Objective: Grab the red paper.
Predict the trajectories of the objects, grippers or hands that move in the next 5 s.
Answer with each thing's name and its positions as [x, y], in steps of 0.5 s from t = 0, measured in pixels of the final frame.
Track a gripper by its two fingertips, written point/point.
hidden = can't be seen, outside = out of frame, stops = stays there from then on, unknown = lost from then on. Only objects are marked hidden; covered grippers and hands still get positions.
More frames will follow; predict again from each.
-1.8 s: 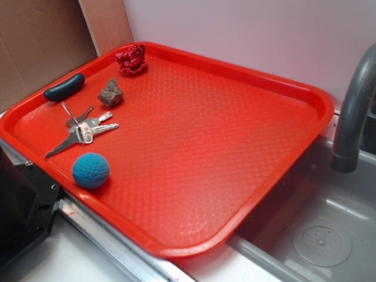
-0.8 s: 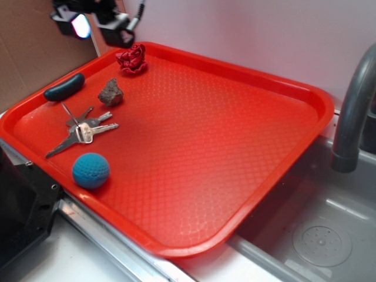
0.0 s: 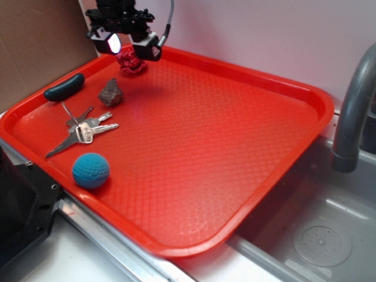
crumpled red paper: [132, 59] [132, 57] [133, 55] [139, 54] [146, 53] [151, 52] stops
robot's right gripper: [116, 52]/[149, 56] [113, 54]/[143, 60] [118, 56]/[147, 63] [123, 56]/[152, 65] [135, 61]/[160, 68] [144, 66]/[155, 68] [144, 67]/[152, 69] [137, 58]/[146, 60] [126, 49]/[150, 53] [129, 41]/[159, 44] [136, 44]/[165, 44]

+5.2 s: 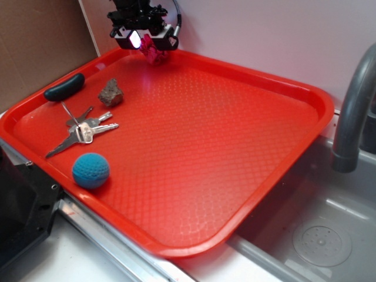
robot's right gripper: [139, 45]/[168, 45] [142, 49]/[170, 51] [144, 53]/[171, 57] [145, 52]/[169, 57] [140, 54]/[163, 59] [118, 40]/[129, 42] [87, 6]/[97, 7] [91, 12]/[113, 16] [116, 25]/[147, 32] [135, 49]/[163, 57] [147, 52]/[174, 59]

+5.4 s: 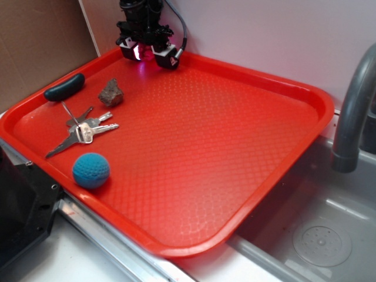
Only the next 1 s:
crumpled red paper: [151, 48] [147, 48] [143, 48]
robot's right gripper: [142, 58]/[168, 64] [141, 56]/[162, 61] [142, 55]/[159, 60]

